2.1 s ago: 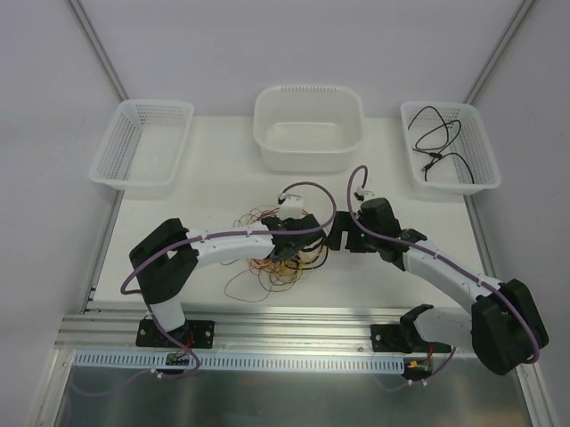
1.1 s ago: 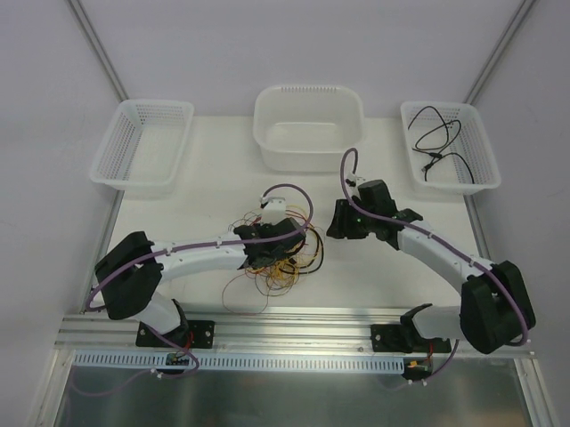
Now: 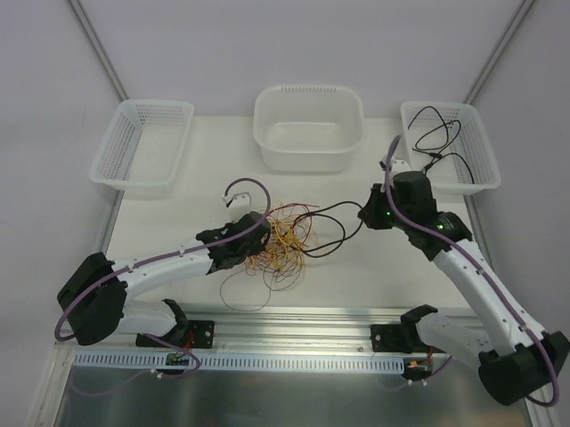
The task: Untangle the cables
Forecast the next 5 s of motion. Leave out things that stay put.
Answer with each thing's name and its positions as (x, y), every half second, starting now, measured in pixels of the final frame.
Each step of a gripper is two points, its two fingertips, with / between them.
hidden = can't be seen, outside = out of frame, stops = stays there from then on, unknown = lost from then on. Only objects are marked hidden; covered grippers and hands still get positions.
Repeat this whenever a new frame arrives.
tangle of thin coloured wires: (279, 245) (265, 242) (256, 238) (249, 238) (247, 242) (249, 243) (249, 242) (246, 237) (241, 233) (241, 238) (241, 239)
thick black cable: (323, 231) (368, 217) (406, 192) (349, 213) (319, 250) (308, 247) (307, 245) (303, 240) (322, 214) (369, 188) (400, 170)
thick yellow wire: (285, 240) (271, 237) (262, 234) (258, 234) (257, 239) (259, 241) (257, 239) (251, 232) stops
thick red wire: (285, 227) (271, 231) (261, 229) (255, 231) (253, 237) (254, 238) (255, 236) (253, 230) (251, 226) (251, 233) (252, 234)
robot's left gripper: (253, 241)/(254, 241) (227, 245)/(228, 245) (220, 237)/(221, 237) (214, 233)/(215, 233) (224, 238)/(225, 237) (228, 242)/(229, 241) (229, 245)/(230, 245) (226, 251)/(227, 251) (218, 243)/(219, 243) (209, 239)/(214, 237) (201, 214)/(234, 212)
robot's right gripper: (362, 214)/(362, 214) (441, 203)/(441, 203) (512, 180)/(512, 180) (428, 219)/(428, 219) (368, 247)/(392, 245) (300, 220)/(315, 205) (271, 225)/(280, 209) (277, 221)/(277, 221) (359, 154)/(359, 154) (418, 147)/(418, 147) (443, 142)/(443, 142)

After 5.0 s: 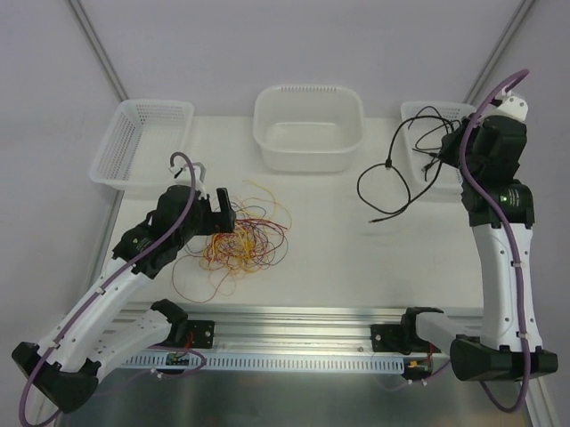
tangle of thin coloured wires: (241, 239) (241, 239) (241, 239) (241, 239) (241, 239) (241, 239) (241, 239) (249, 241) (257, 242) (266, 238) (272, 231)
thick black cable: (403, 169) (446, 124) (451, 123) (440, 153) (442, 157) stops
thick yellow wire: (248, 229) (248, 229) (248, 229) (248, 229) (248, 229) (248, 229) (248, 229) (255, 230) (262, 231) (269, 228) (271, 223)
thick red wire: (252, 234) (252, 234) (252, 234) (252, 234) (252, 234) (252, 234) (252, 234) (260, 235) (269, 235) (281, 230) (300, 224)
robot's left gripper: (201, 214)/(235, 213) (178, 221)/(214, 222) (173, 221)/(208, 221) (174, 221)/(209, 223) (172, 220)/(208, 221) (179, 221)/(214, 223) (199, 229)/(231, 234) (203, 233)/(233, 239) (204, 235)/(234, 240) (226, 236)/(253, 236) (236, 236)/(236, 236)
robot's right gripper: (448, 138)/(448, 138) (515, 91)/(515, 91) (495, 101)/(495, 101) (465, 159)/(467, 161) (471, 116)/(493, 134) (374, 154)/(399, 165) (282, 230)/(305, 228) (269, 245)/(286, 243) (303, 231)/(303, 231) (306, 233)/(306, 233) (331, 226)/(331, 226)

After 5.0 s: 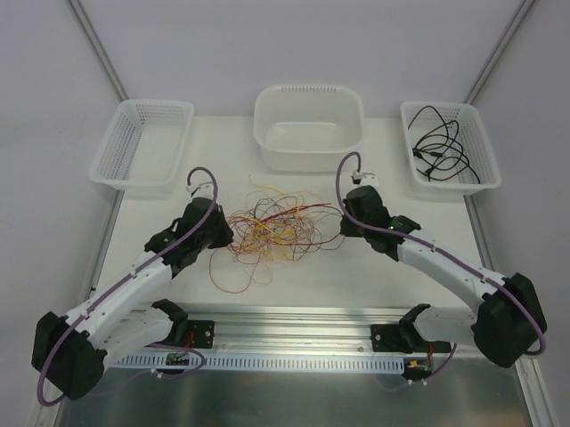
tangle of thin coloured wires: (273, 230) (279, 231) (281, 241) (281, 248) (281, 248) (281, 248) (280, 249) (281, 251) (290, 251) (317, 238) (317, 238)
thick yellow wire: (272, 222) (274, 220) (279, 234) (281, 245) (281, 245) (281, 245) (280, 246) (279, 243) (272, 224) (213, 200) (182, 220)
thick red wire: (301, 223) (339, 222) (327, 234) (316, 243) (316, 243) (316, 243) (316, 244) (318, 247) (328, 250) (349, 243) (349, 243)
robot's left gripper: (231, 232)/(232, 232) (206, 214)/(207, 214) (217, 260)/(235, 256) (223, 230)/(251, 231) (240, 245)/(256, 241) (244, 248)/(251, 245) (253, 246)/(253, 245) (260, 230)/(261, 230) (238, 187)/(239, 187) (173, 155)/(174, 155) (207, 166)/(208, 166)
robot's right gripper: (343, 223)/(343, 223) (396, 217)/(396, 217) (355, 234)/(368, 234) (339, 232)/(366, 226) (343, 231)/(371, 224) (343, 237)/(371, 230) (318, 244)/(343, 235) (269, 240)/(291, 231) (322, 237)/(323, 237) (373, 229)/(376, 230) (355, 221)/(383, 224)

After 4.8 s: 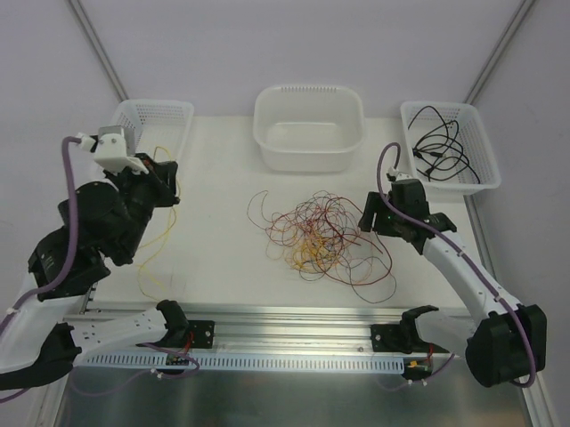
thick yellow wire: (160, 224) (227, 212) (190, 162) (145, 106) (145, 150) (148, 160) (154, 157) stops
robot's left gripper: (175, 161)/(176, 161) (221, 161)/(222, 161) (178, 60)/(179, 60) (89, 6)/(90, 5) (115, 77)/(116, 76) (134, 114)/(135, 113) (134, 142)/(152, 134) (160, 138)/(188, 125) (204, 220)/(230, 216) (201, 218)/(228, 215) (227, 228)/(252, 227)
robot's right gripper: (360, 224)/(381, 227) (358, 225)/(386, 225) (365, 236)/(394, 232) (359, 246)/(387, 240) (356, 246)/(383, 240) (358, 247)/(384, 241) (357, 250)/(384, 244) (351, 250)/(376, 245) (321, 248)/(346, 243) (252, 250)/(275, 237) (310, 227)/(339, 214)

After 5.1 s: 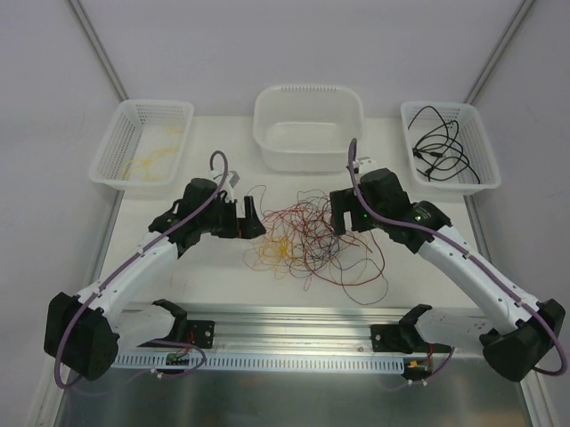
tangle of thin coloured wires: (308, 239) (308, 239) (308, 239) (303, 244) (296, 249) (292, 251) (286, 252) (266, 248) (254, 244) stops
thick red wire: (341, 245) (341, 245) (341, 245) (339, 246) (337, 248) (335, 248) (332, 249) (361, 214) (369, 216) (342, 260) (339, 262)
robot's left gripper: (240, 228)/(265, 229) (277, 220)/(305, 223) (277, 225)/(297, 225) (271, 234)/(272, 234) (262, 240)/(263, 240) (258, 244)/(259, 244) (251, 245)/(252, 245) (225, 247)/(226, 247) (205, 242)/(206, 241) (208, 219)/(213, 217) (199, 224)/(225, 222)
robot's right gripper: (332, 223)/(361, 214) (356, 232)/(375, 232) (359, 232)/(368, 232) (360, 231)/(364, 231) (351, 235)/(366, 234) (353, 229)/(367, 226) (358, 231)/(358, 231) (411, 166)/(411, 166) (432, 164)/(432, 164) (389, 233)/(391, 234) (358, 246)/(383, 243)

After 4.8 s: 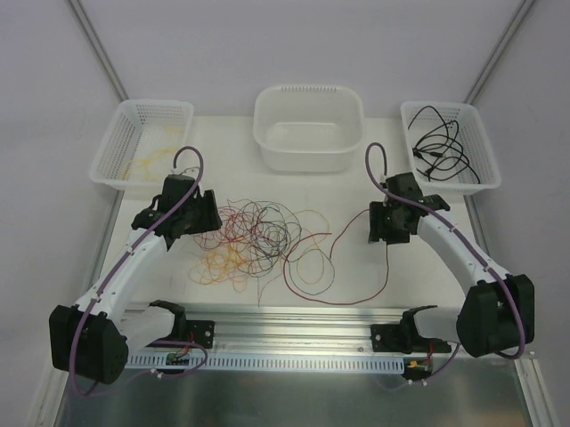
thick red wire: (339, 262) (338, 263) (338, 263) (338, 263) (338, 263) (343, 248) (382, 248) (393, 252) (388, 252) (386, 252) (384, 250)
robot's left gripper: (204, 224)/(220, 222) (191, 222)/(223, 220) (173, 219)/(207, 215) stops
robot's right gripper: (371, 241)/(387, 242) (342, 266)/(366, 253) (302, 301)/(313, 288) (292, 302)/(297, 294) (295, 296)/(295, 296) (300, 262)/(300, 262) (381, 237)/(381, 237) (367, 240)/(367, 240) (348, 236)/(353, 237) stops

